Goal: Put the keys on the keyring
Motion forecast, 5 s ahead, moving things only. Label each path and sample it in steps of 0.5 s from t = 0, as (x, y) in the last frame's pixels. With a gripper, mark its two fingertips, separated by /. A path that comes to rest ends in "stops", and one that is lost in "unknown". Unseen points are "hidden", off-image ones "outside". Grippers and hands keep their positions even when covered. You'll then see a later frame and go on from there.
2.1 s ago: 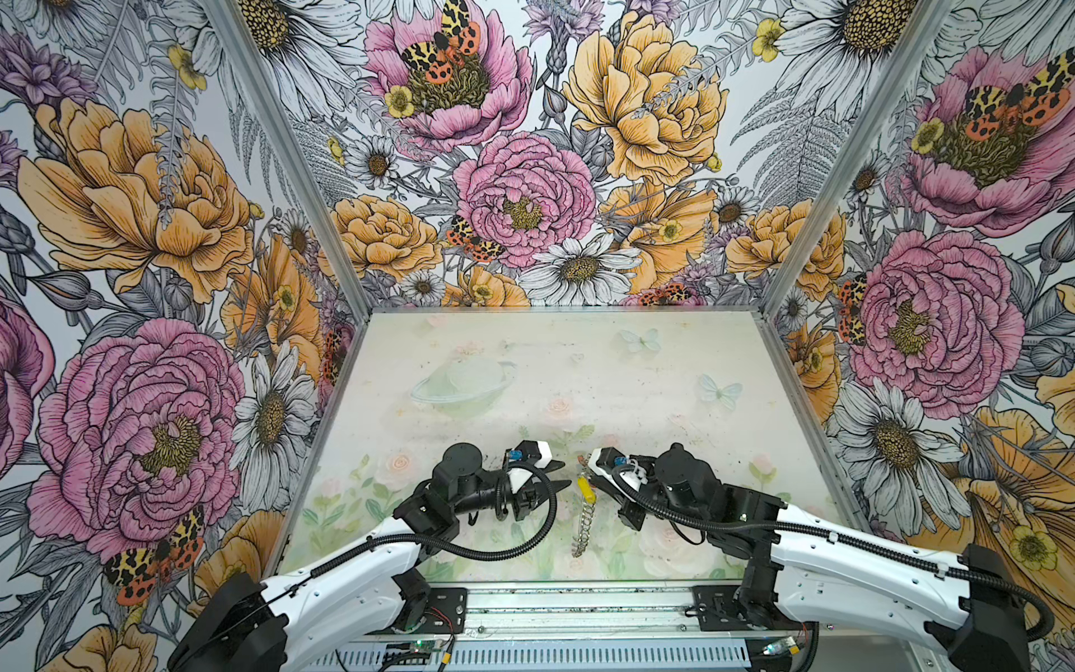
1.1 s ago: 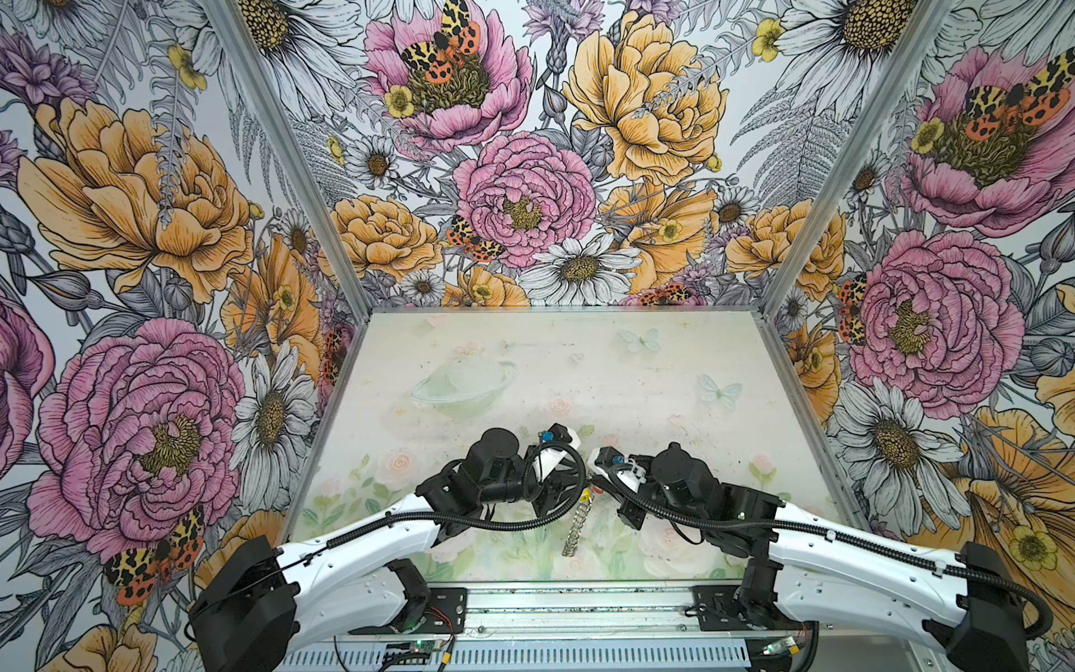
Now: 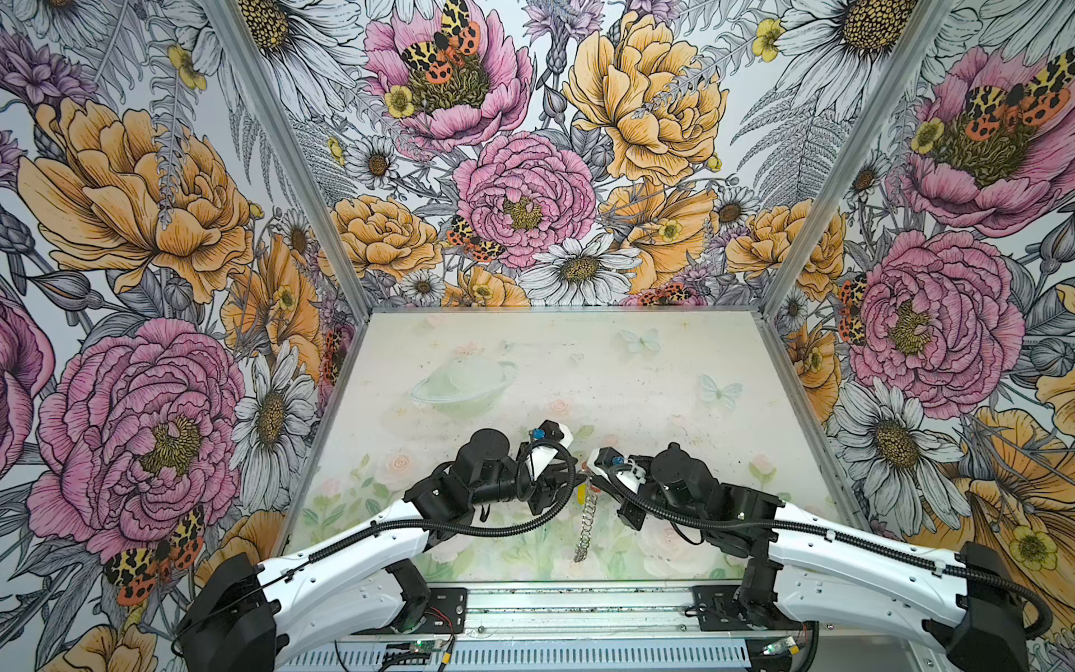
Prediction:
robot's left gripper: (577, 462)/(585, 477) (581, 470)/(583, 473) (584, 469)/(584, 470) (569, 467)/(576, 477) (558, 463)/(565, 477) (570, 479)/(574, 499) (574, 482)/(576, 495) (576, 490)/(577, 494) (580, 487)/(580, 488) (574, 472)/(577, 486) (562, 465)/(564, 471)

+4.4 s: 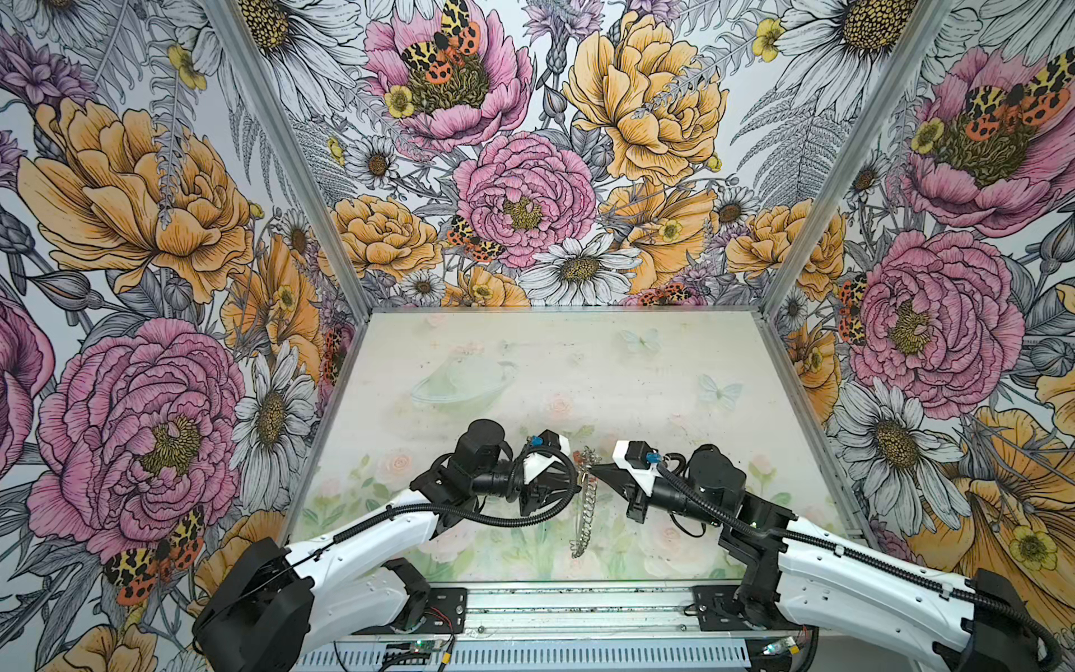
large metal keyring with small rings: (583, 504) (578, 501) (583, 505) (577, 510) (574, 512) (571, 511) (573, 513) (580, 521) stops
red key: (578, 459) (591, 477) (580, 465) (578, 472) (574, 470) (571, 469) (568, 471) (575, 483) stops
robot's left gripper: (577, 476)/(579, 489) (560, 462)/(563, 470) (572, 475)/(573, 478) (572, 474)/(573, 480) (572, 475)/(574, 481) (573, 478)/(574, 484) (574, 485)/(574, 485) (575, 491)/(575, 492) (577, 499)/(577, 499) stops
robot's right gripper: (591, 468)/(591, 468) (588, 467)/(588, 467) (585, 470)/(585, 470) (580, 476)/(580, 476) (577, 481)/(577, 481) (577, 480)/(577, 480) (580, 482)/(580, 482) (585, 483)/(587, 476) (582, 498)/(583, 491) stops

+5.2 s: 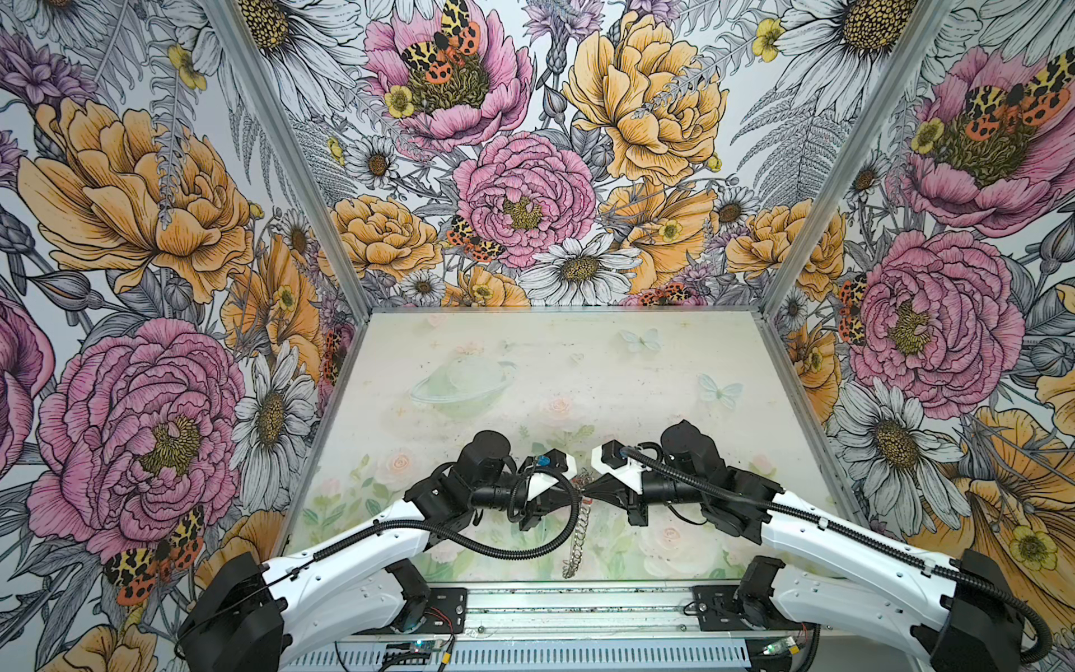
robot's left gripper: (579, 495)/(580, 500) (579, 492)/(580, 498) (579, 489)/(580, 495) (564, 468)/(566, 477) (569, 475)/(571, 484) (571, 479)/(573, 488) (572, 486)/(572, 486) (571, 487)/(571, 488) (571, 493)/(571, 493) (572, 495)/(572, 495) (573, 485)/(574, 490)

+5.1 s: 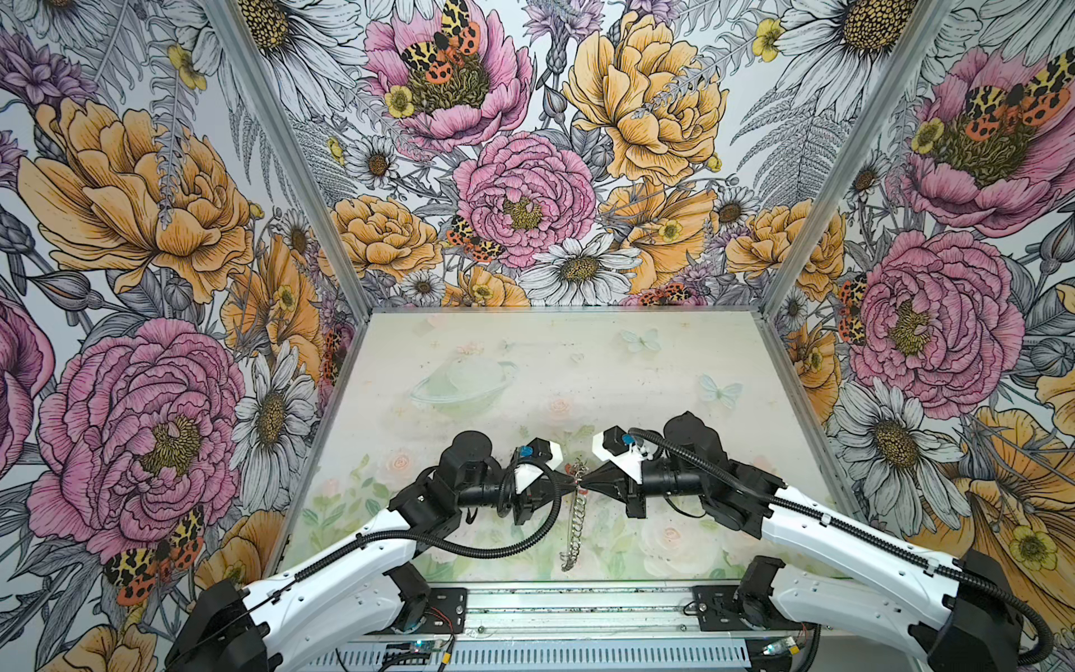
large metal keyring with small rings: (574, 516) (566, 511) (570, 498) (571, 502) (544, 487) (543, 494) stops
red key: (578, 489) (576, 489) (590, 466) (593, 494) hidden (581, 489) stops

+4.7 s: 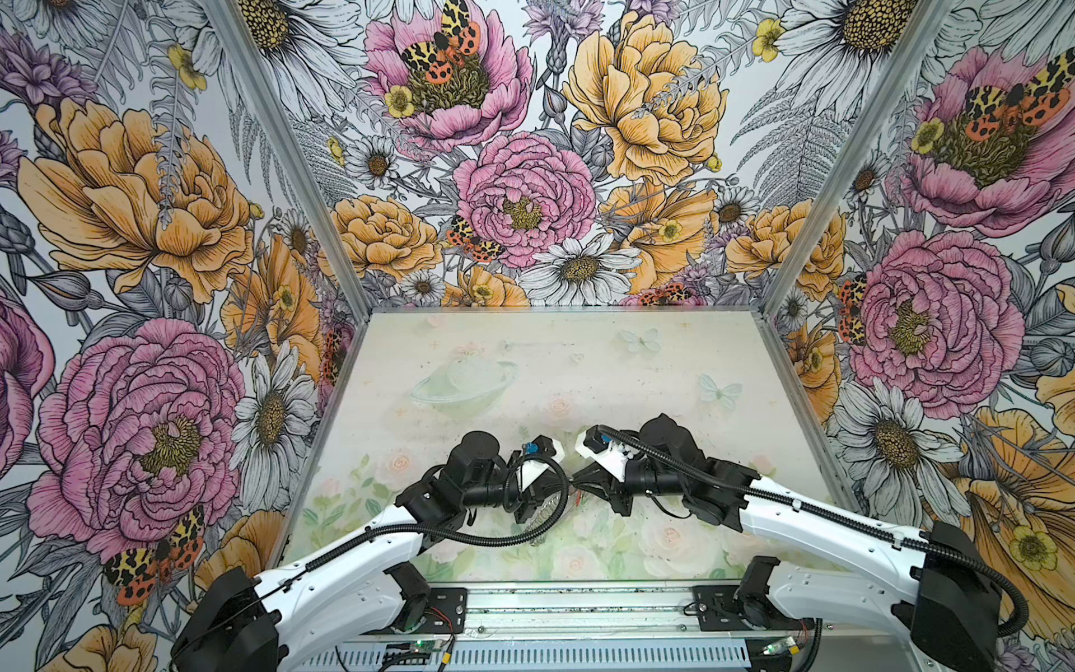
large metal keyring with small rings: (544, 502) (543, 497) (542, 491) (541, 486) (548, 499) (555, 512) (568, 513) (584, 511) (583, 509) (583, 487) (577, 487)
red key: (578, 496) (576, 496) hidden hidden hidden (578, 499) (574, 470) (578, 465) (576, 465) (581, 449) (558, 456)
robot's left gripper: (569, 482)/(569, 483) (569, 483)/(569, 483) (569, 478)/(569, 478) (572, 474)/(572, 474) (574, 480)/(574, 481) (573, 483)/(573, 483) (572, 481)/(572, 481) (562, 463)/(565, 474) (553, 451)/(562, 467) (528, 447)/(542, 455) (540, 472)/(556, 478)
robot's right gripper: (572, 485)/(573, 480) (571, 486)/(573, 481) (579, 484)/(580, 475) (579, 481)/(582, 472) (576, 485)/(578, 477) (576, 486)/(577, 483) (576, 482)/(576, 482) (585, 475)/(585, 475) (588, 465)/(588, 465) (585, 463)/(585, 463) (564, 456)/(564, 456)

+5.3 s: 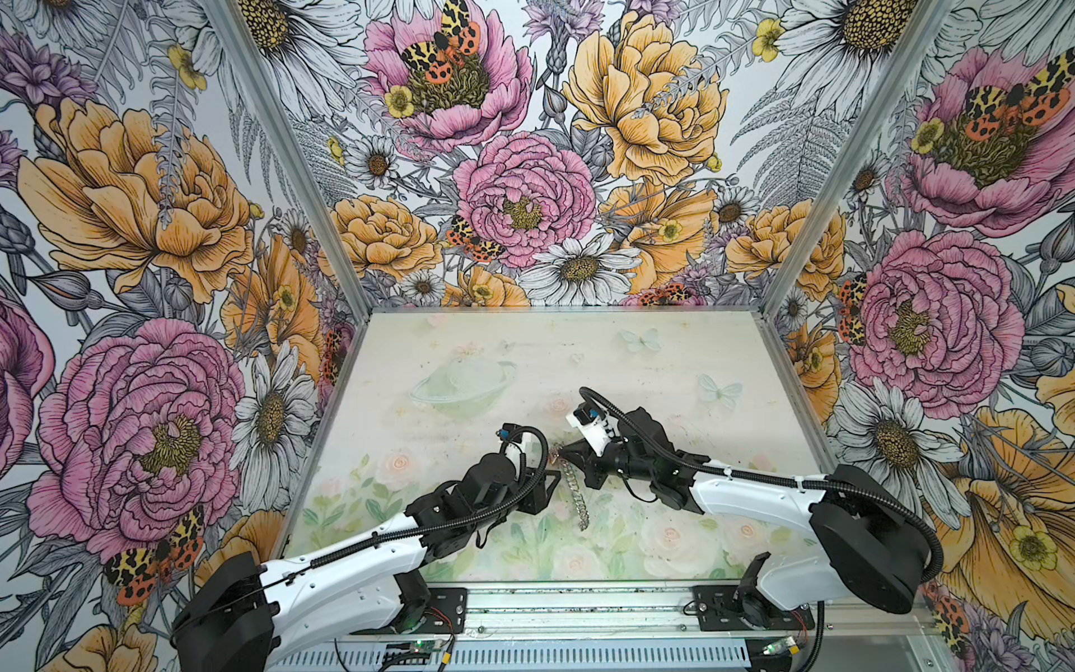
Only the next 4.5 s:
large metal keyring with small rings: (573, 487) (573, 483) (568, 480) (551, 479) (554, 477) (551, 470) (557, 446) (563, 433) (570, 427) (603, 408)
yellow key: hidden hidden hidden hidden hidden (559, 438) (568, 412) (575, 397) (579, 390) (574, 388)
red key: (556, 457) (557, 457) (558, 457) (558, 457) hidden (554, 450) (563, 426) (570, 412) (574, 406) (563, 391)
robot's left gripper: (541, 472)/(559, 475) (539, 468)/(558, 466) (547, 471)/(566, 469) (541, 476)/(560, 474) (550, 475)/(554, 474) (541, 471)/(543, 470) (547, 443)/(548, 442) (550, 439)/(551, 438) (555, 435)/(556, 434) (506, 429)/(522, 421)
robot's right gripper: (560, 452)/(560, 452) (558, 448)/(558, 448) (559, 440)/(559, 440) (558, 440)/(558, 440) (556, 440)/(556, 440) (575, 422)/(586, 418) (592, 449)/(603, 453) (582, 439)/(586, 444) (588, 428)/(588, 429) (619, 400)/(619, 400)

